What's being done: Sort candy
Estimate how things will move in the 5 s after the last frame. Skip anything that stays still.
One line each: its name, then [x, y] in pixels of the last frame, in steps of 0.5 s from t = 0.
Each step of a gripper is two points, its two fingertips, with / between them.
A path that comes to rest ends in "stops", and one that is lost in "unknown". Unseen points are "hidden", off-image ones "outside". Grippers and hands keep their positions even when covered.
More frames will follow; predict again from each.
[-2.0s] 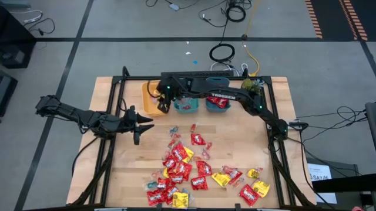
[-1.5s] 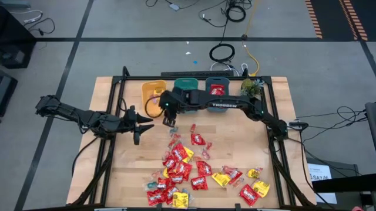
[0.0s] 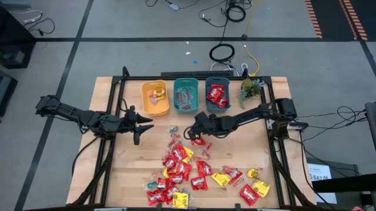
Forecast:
small red wrapped candy: hidden [192, 127] hidden hidden [188, 87] hidden hidden [192, 92] stops
robot's right gripper: [192, 127]/[198, 123] [192, 131]/[197, 127] [189, 128]/[190, 128] [183, 99]/[184, 99] [188, 84]/[192, 82] [186, 86]/[194, 81] [188, 89]/[196, 84] [199, 116]/[206, 110] [197, 134]/[204, 127] [196, 144]/[202, 138] [199, 142]/[199, 142]

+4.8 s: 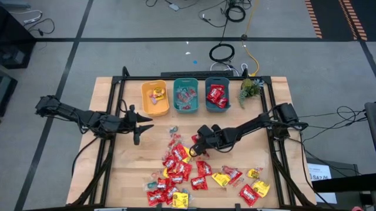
red Skittles packet: [198, 140] [202, 131] [211, 97] [213, 95] [213, 98] stops
robot's right gripper: [198, 142]/[201, 140] [201, 129]/[202, 129] [211, 100]/[212, 99] [217, 88]/[220, 87] [215, 89]/[222, 86] [212, 94]/[219, 91] [203, 119]/[207, 112] [212, 143]/[212, 135] [214, 152]/[212, 145] [214, 153]/[213, 148] [213, 146]/[213, 146]

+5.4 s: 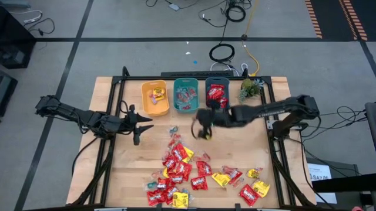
robot's right gripper: [197, 118]/[197, 118] [186, 92]/[186, 91] [184, 92]/[188, 87] [184, 92]/[188, 87] [175, 110]/[177, 103] [174, 126]/[174, 119] [177, 133]/[177, 127] [178, 132]/[178, 130] [177, 118]/[177, 118] [188, 95]/[188, 94] [186, 95]/[190, 91]

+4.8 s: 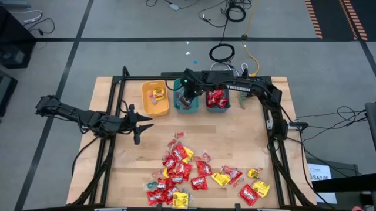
robot's left gripper: [153, 119]/[154, 125] [153, 119]/[154, 125] [153, 119]/[154, 125] [153, 119]/[154, 125] [154, 118]/[155, 123] [155, 127]/[154, 133] [165, 144]/[165, 150] [169, 147]/[170, 153] [173, 142]/[174, 152] [171, 150]/[173, 159] [169, 156]/[170, 165]
robot's right gripper: [187, 94]/[189, 92] [187, 97]/[191, 92] [193, 113]/[198, 108] [190, 144]/[195, 138] [194, 154]/[198, 148] [199, 161]/[203, 154] [210, 162]/[214, 155] [221, 157]/[225, 152] stops

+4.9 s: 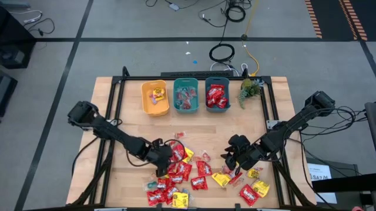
red Skittles packet: [170, 162] [170, 163] [168, 160] [184, 128] [202, 100] [213, 92] [214, 94] stops
robot's left gripper: [169, 156]/[170, 165] [168, 160]/[169, 163] [168, 158]/[168, 159] [179, 131]/[180, 132] [204, 92]/[204, 92] [212, 88]/[213, 92] [209, 85]/[211, 90] [195, 92]/[197, 98] [180, 118]/[181, 124] [179, 139]/[177, 145] [181, 148]/[178, 153]

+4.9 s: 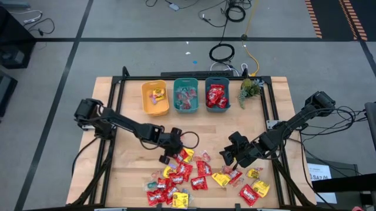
red Skittles packet: [180, 154] [180, 153] [179, 153] [188, 140] [202, 119] [211, 101] [217, 87] stops
robot's left gripper: [181, 147]/[179, 153] [180, 149]/[179, 153] [179, 150]/[178, 150] [182, 146]/[182, 146] [204, 111]/[204, 111] [216, 87]/[216, 88] [214, 81]/[215, 85] [213, 81]/[214, 86] [213, 88]/[213, 93] [189, 98]/[190, 102] [167, 114]/[169, 117]
robot's right gripper: [220, 152]/[224, 149] [220, 153]/[224, 149] [220, 153]/[224, 149] [220, 153]/[224, 149] [220, 151]/[224, 148] [218, 145]/[223, 143] [217, 142]/[222, 141] stops

